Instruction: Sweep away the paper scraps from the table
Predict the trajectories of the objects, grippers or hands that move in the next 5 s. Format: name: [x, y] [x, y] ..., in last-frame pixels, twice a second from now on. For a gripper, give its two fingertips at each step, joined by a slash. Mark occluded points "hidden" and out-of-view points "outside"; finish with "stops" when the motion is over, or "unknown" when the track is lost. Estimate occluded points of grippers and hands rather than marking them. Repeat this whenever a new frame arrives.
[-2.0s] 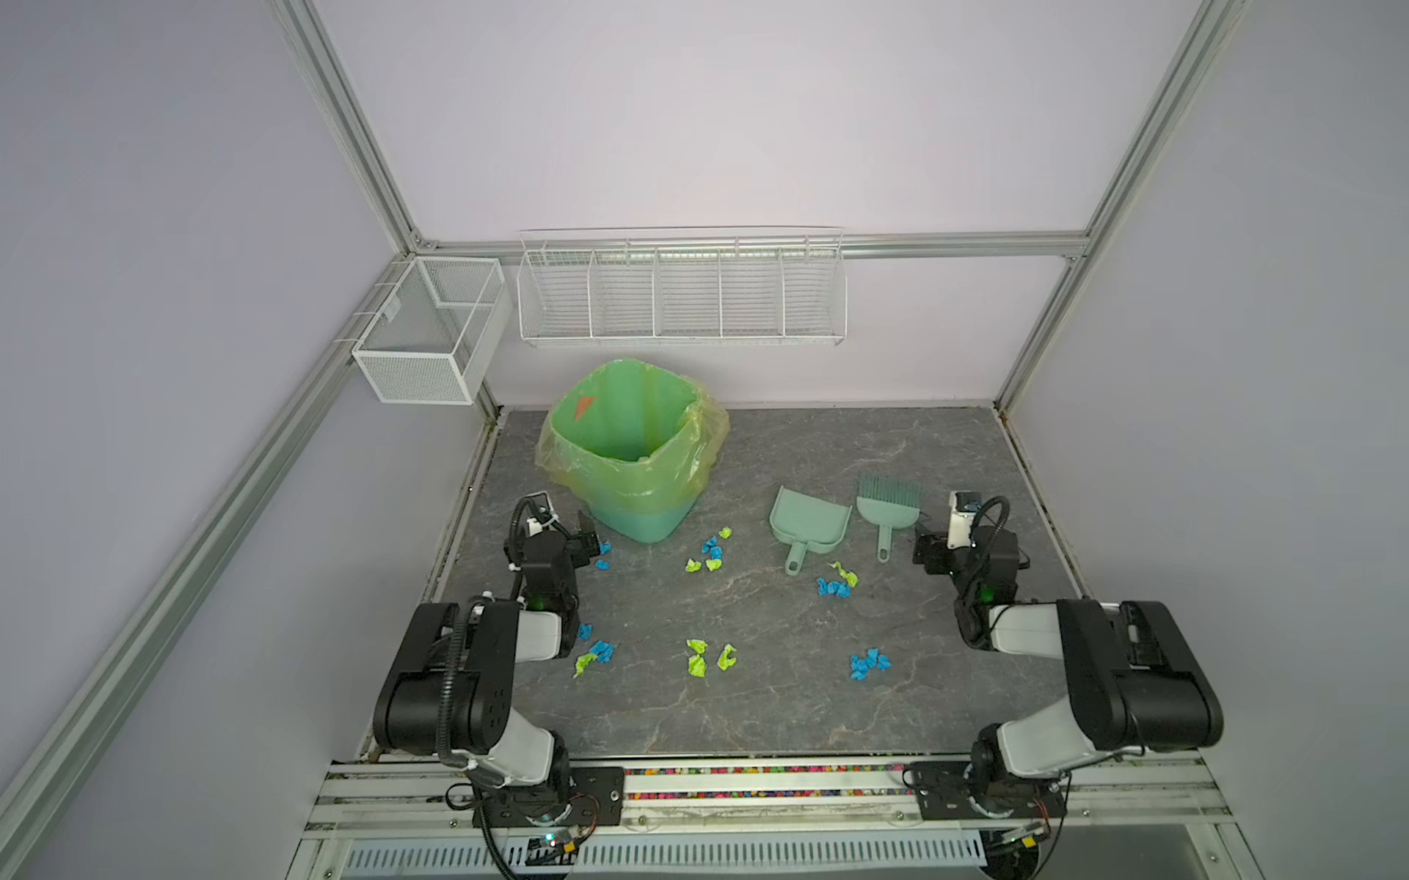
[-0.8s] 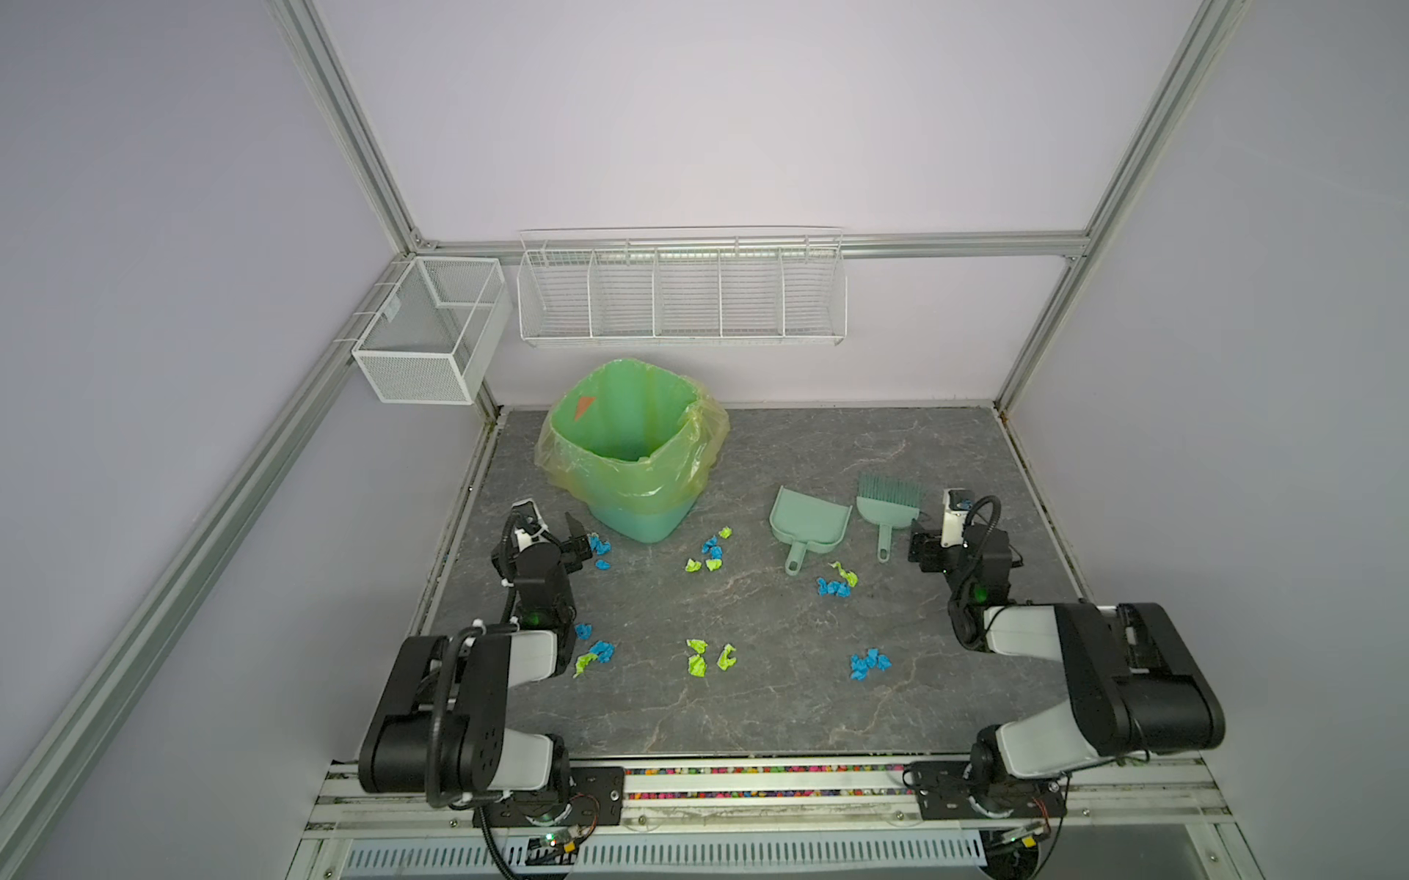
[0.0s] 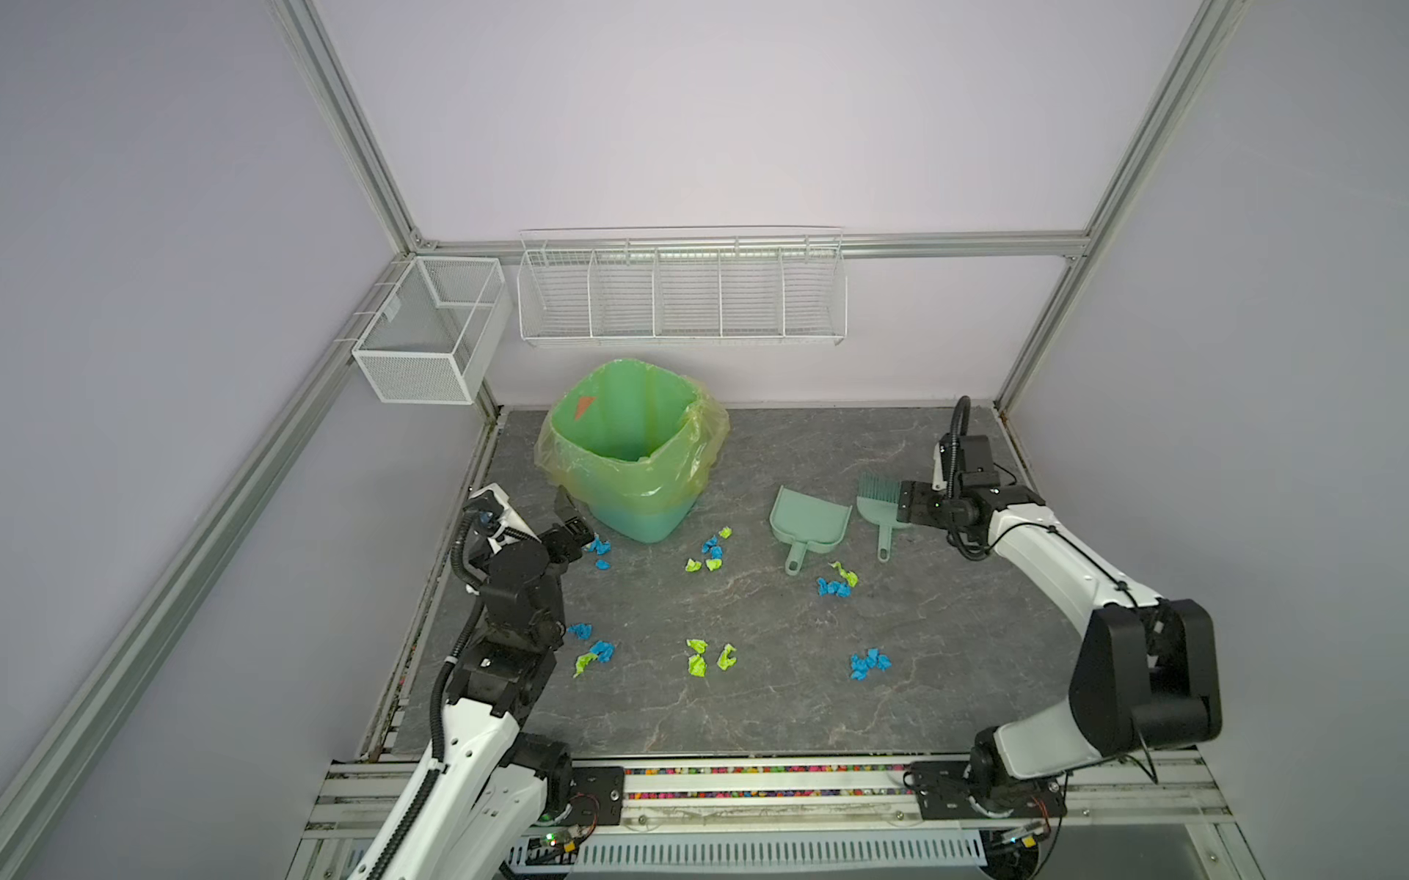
green hand brush: [887, 508] [887, 508] [887, 508] [887, 508] [887, 508] [893, 500] [897, 467] [878, 461] [854, 465] [845, 464] [840, 460]
left gripper: [550, 528]/[581, 517] [667, 537]/[672, 493] [742, 559]/[753, 515] [760, 559]/[764, 519] [769, 555]/[773, 519] [785, 544]/[792, 512] [811, 529]/[820, 498] [833, 521]/[842, 489] [839, 506]/[846, 480] [835, 495]/[839, 479] [826, 487]/[828, 477]
right gripper: [900, 515]/[905, 486] [874, 537]/[878, 506] [867, 541]/[883, 528] [867, 539]/[889, 535] [877, 535]/[889, 535] [889, 532]/[900, 531] [892, 511]/[901, 507] [872, 507]/[881, 503] [852, 513]/[861, 508] [844, 513]/[853, 508] [842, 521]/[841, 508]

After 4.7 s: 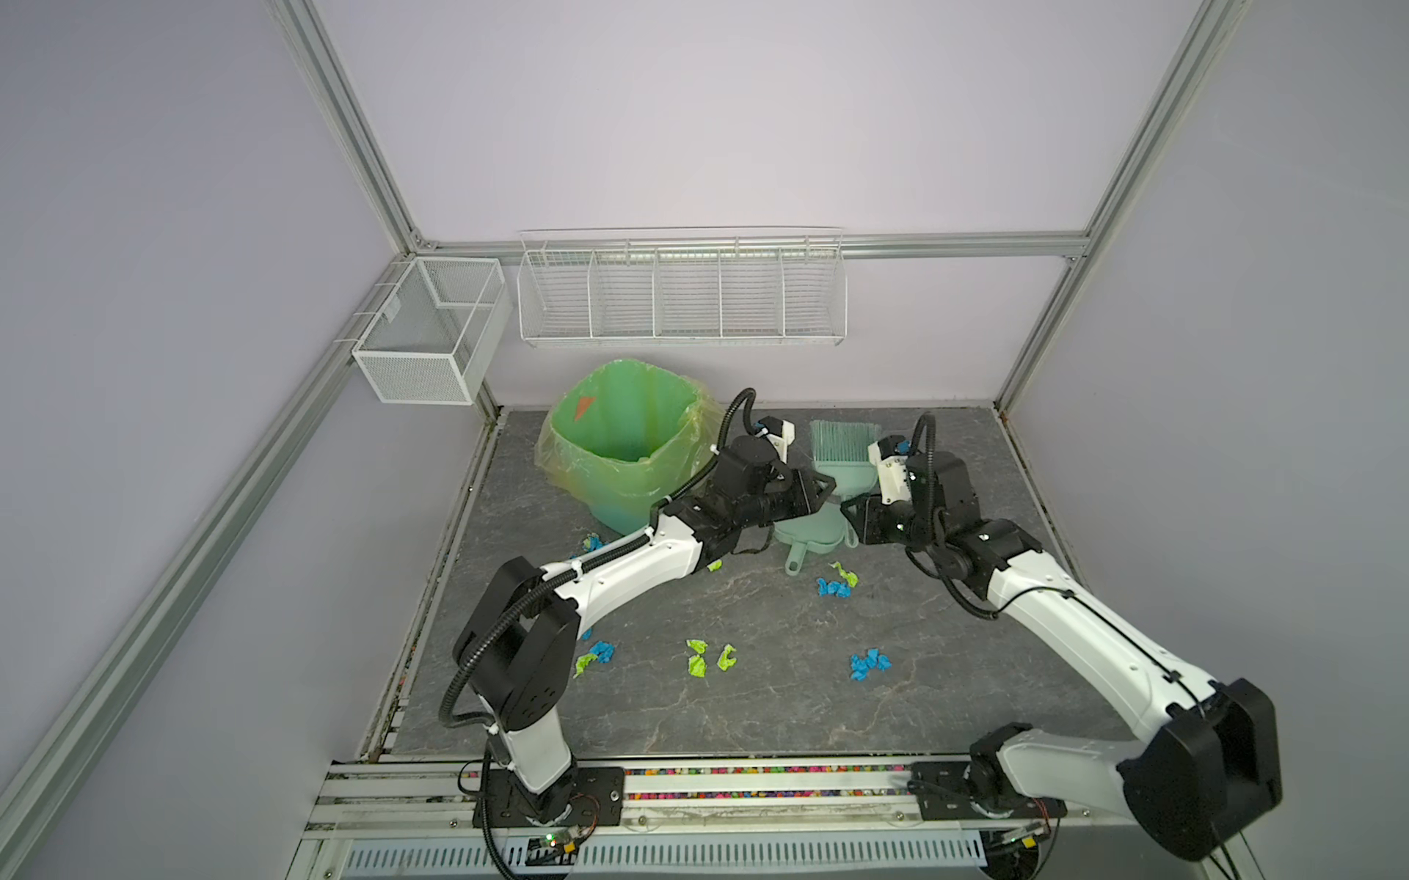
green hand brush: [845, 462] [837, 458] [830, 454] [824, 429] [816, 397] [810, 383] [819, 376] [819, 377] [822, 380] [838, 386] [854, 393]
left gripper: [832, 491]/[834, 480] [822, 484]/[823, 475] [815, 479]/[815, 470] [809, 459]/[809, 450] [802, 431]/[801, 422] [804, 418]/[801, 409] [812, 414]/[810, 405] [812, 415]/[810, 406] [812, 419]/[811, 409] [811, 433]/[814, 417] [809, 446]/[817, 425]
right gripper: [843, 513]/[852, 506] [841, 527]/[834, 510] [842, 540]/[822, 513] [866, 536]/[844, 506] [891, 524]/[866, 490] [887, 493]/[872, 455] [863, 473]/[852, 442] [856, 453]/[854, 435] [853, 438]/[860, 430] [869, 441]/[876, 433] [885, 444]/[892, 437]

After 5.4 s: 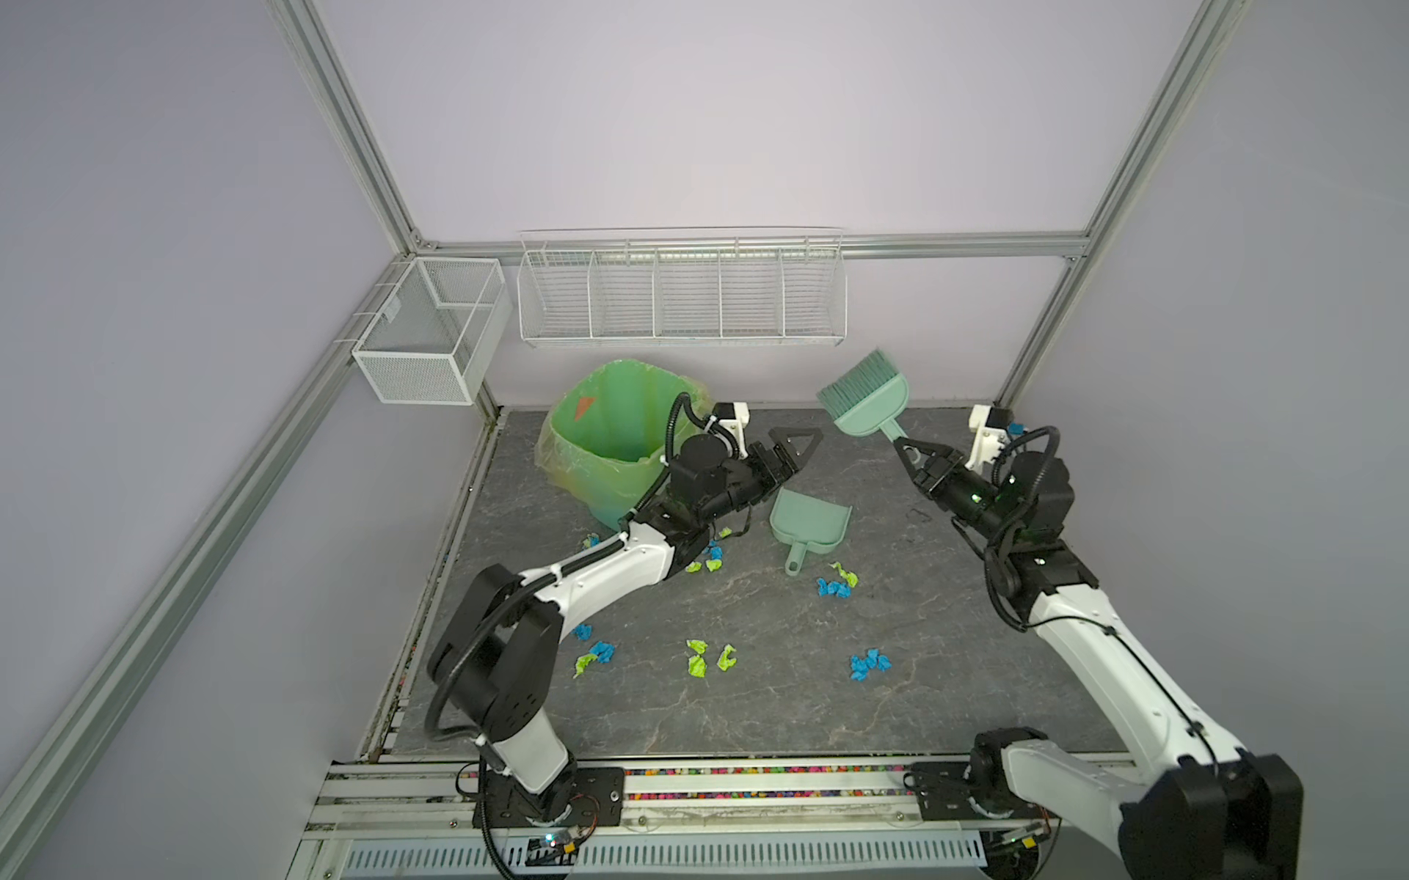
green hand brush: [867, 398] [896, 451] [898, 469] [898, 473] [898, 476] [898, 478] [898, 479] [899, 480] [902, 481] [915, 496] [920, 530]
green dustpan: [808, 524] [808, 524] [808, 524] [808, 524] [808, 524] [808, 524] [808, 524] [807, 521] [807, 514] [808, 502] [781, 564]
left gripper: [808, 458]/[819, 431] [792, 543]/[801, 517] [789, 574]/[785, 550] [793, 566]/[788, 542] [796, 568]/[788, 547] [801, 569]/[788, 553] [801, 566]/[788, 555] [800, 563]/[788, 556] [797, 556]/[788, 551] [789, 544]/[781, 539] [754, 598]/[745, 591]
right gripper: [898, 447]/[905, 440] [921, 486]/[927, 479] [922, 503]/[929, 496] [922, 509]/[929, 502] [923, 511]/[930, 504] [925, 513]/[931, 506] [925, 514]/[931, 508] [926, 515]/[932, 508] [928, 516]/[935, 509] [937, 524]/[943, 517] [942, 542]/[944, 533]

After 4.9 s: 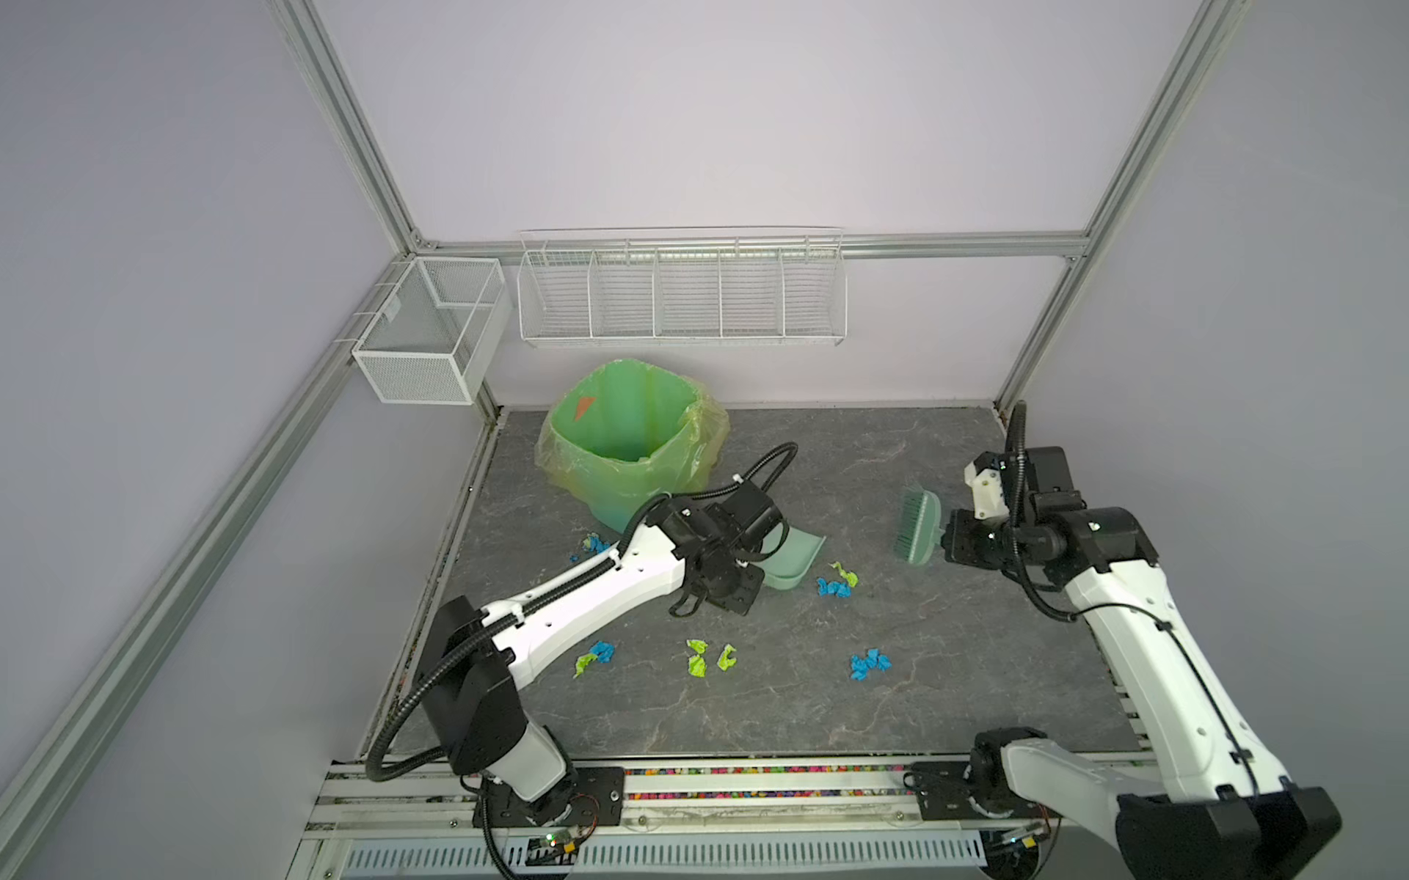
green hand brush: [922, 528] [908, 541] [900, 543] [891, 541] [872, 548] [846, 563] [848, 556] [866, 539] [880, 526] stops
green dustpan: [782, 559] [775, 600] [780, 618] [787, 623] [792, 624] [796, 621] [796, 616] [794, 610] [784, 587] [750, 521] [716, 455]
blue paper scrap: [826, 587] [826, 587] [826, 587] [826, 587] [822, 590] [815, 595] [807, 603] [799, 613] [793, 620] hidden hidden
blue paper scrap: [841, 590] [841, 590] [841, 590] [841, 590] [839, 593] [836, 600] [825, 608] [811, 617] [801, 623] hidden hidden
left gripper: [755, 592]/[746, 585] [744, 635]/[736, 628] [747, 649]/[740, 642] [755, 650]/[749, 644] [761, 651]/[755, 644] [765, 649]/[758, 643] [765, 646]/[759, 639] [765, 641]/[758, 635] [756, 622]/[750, 616] [728, 563]/[720, 557] [699, 503]/[691, 498]
right gripper: [944, 541]/[947, 532] [923, 544]/[925, 536] [912, 541]/[914, 533] [900, 537]/[902, 528] [881, 540]/[882, 531] [858, 551]/[858, 542] [864, 549]/[864, 540] [885, 541]/[886, 532] [902, 536]/[904, 527] [907, 539]/[909, 530] [912, 543]/[914, 534]

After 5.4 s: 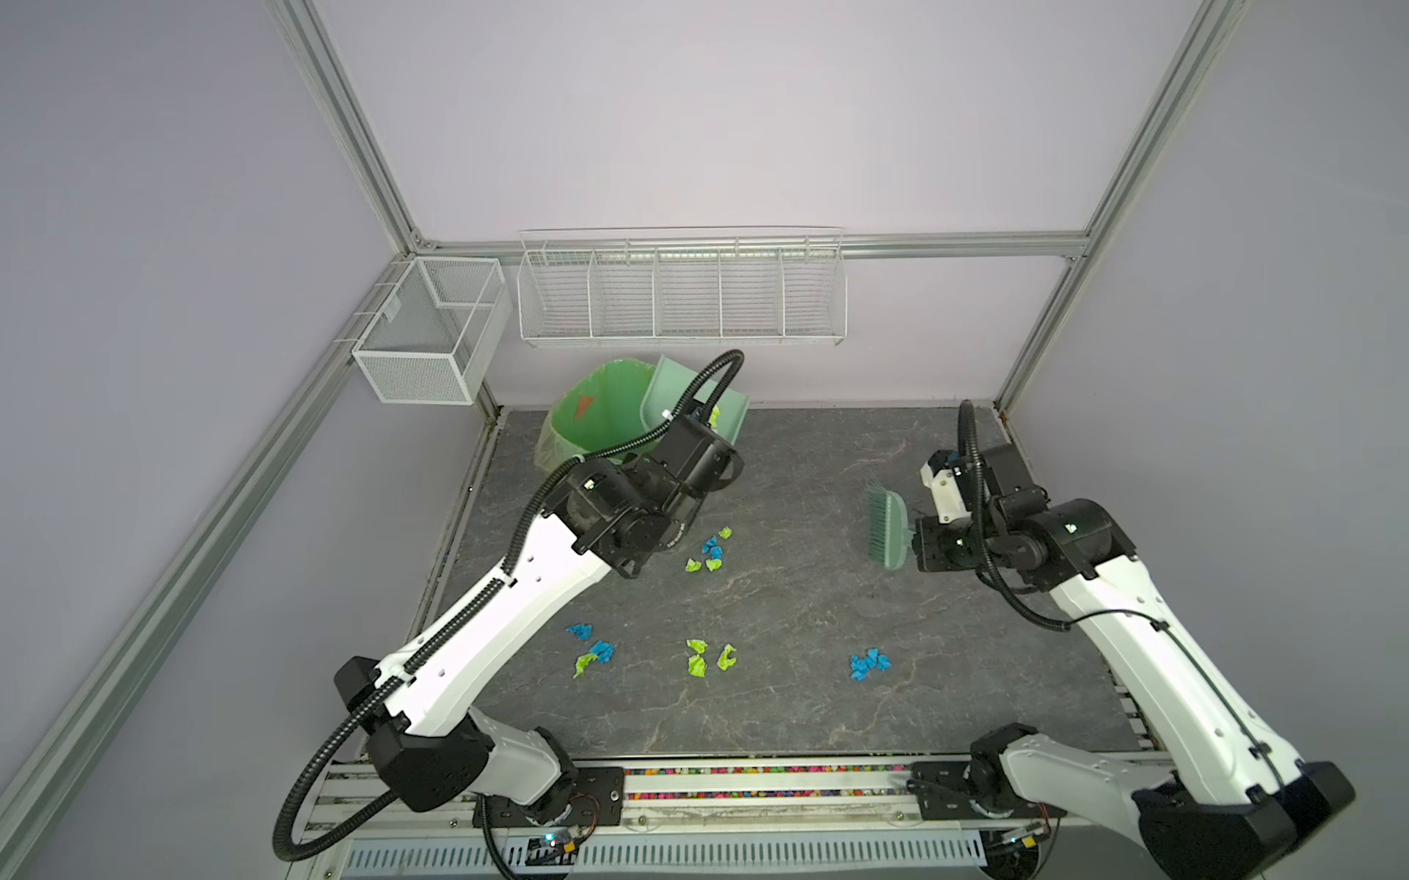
green hand brush: [892, 530] [894, 534] [892, 537] [892, 541] [890, 539] [889, 536] [890, 538] [903, 554] [918, 565] [935, 577] [939, 592]
green dustpan: [691, 407] [609, 368] [603, 386] [601, 395] [605, 372] [610, 355] [636, 378] [723, 434] [788, 505] [797, 550] [796, 585]
green paper scrap: [713, 416] hidden [627, 398] [619, 413] hidden hidden hidden hidden hidden hidden hidden
left gripper: [678, 460]/[669, 455] [624, 421]/[616, 420] [606, 439]/[598, 439] [601, 448]/[592, 448] [609, 425]/[601, 425] [616, 408]/[608, 408] [629, 433]/[620, 430] [692, 484]/[683, 478] [752, 550]/[744, 544] [762, 592]/[753, 586] [758, 623]/[749, 617]
right gripper: [916, 546]/[918, 537] [918, 554]/[920, 545] [918, 559]/[920, 550] [920, 567]/[922, 558] [918, 565]/[920, 556] [916, 562]/[918, 553] [918, 557]/[920, 549] [928, 562]/[931, 553] [938, 568]/[940, 559] [950, 578]/[952, 569] [950, 589]/[952, 580]

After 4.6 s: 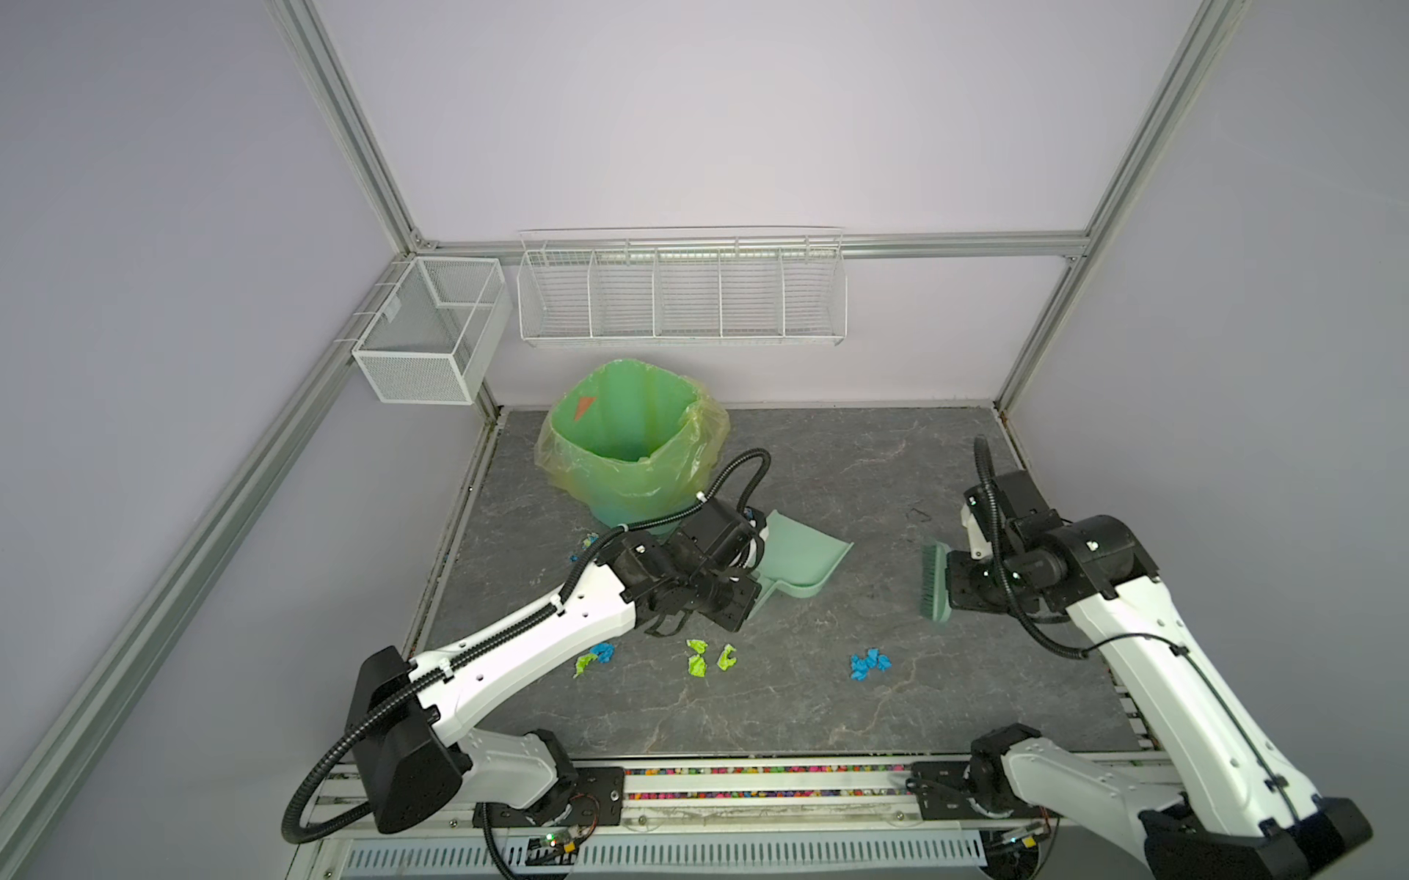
green hand brush: [940, 581] [938, 595] [932, 606] [923, 615] [907, 619] [852, 601] [903, 608] [870, 634] [871, 615] [901, 592] [915, 559]
green dustpan: [795, 559] [797, 600] [803, 657] [807, 686] [811, 686] [819, 686] [821, 686] [821, 686] [823, 679] [822, 661] [805, 604]
blue paper scrap: [859, 669] [859, 669] [859, 669] [859, 669] [856, 669] [821, 675] [823, 675] [823, 675] [820, 677] [814, 670] [802, 595]
blue paper scrap: [876, 660] [876, 660] [876, 660] [876, 660] [876, 661] [867, 671] [866, 671] [853, 671] [833, 673] [822, 668] [798, 584]
left gripper: [760, 601]/[751, 594] [759, 636]/[751, 629] [762, 683]/[755, 677] [765, 708]/[759, 701] [769, 706]/[762, 699] [777, 704]/[771, 697] [779, 704]/[773, 697] [779, 704]/[773, 697] [783, 700]/[777, 694] [786, 690]/[779, 684] [780, 652]/[773, 645]
right gripper: [953, 581]/[955, 572] [948, 592]/[950, 583] [941, 600]/[944, 592] [930, 607]/[933, 598] [912, 611]/[914, 602] [872, 600]/[874, 591] [911, 609]/[914, 601] [878, 626]/[881, 617] [892, 617]/[894, 609] [915, 599]/[917, 590] [930, 574]/[932, 565]

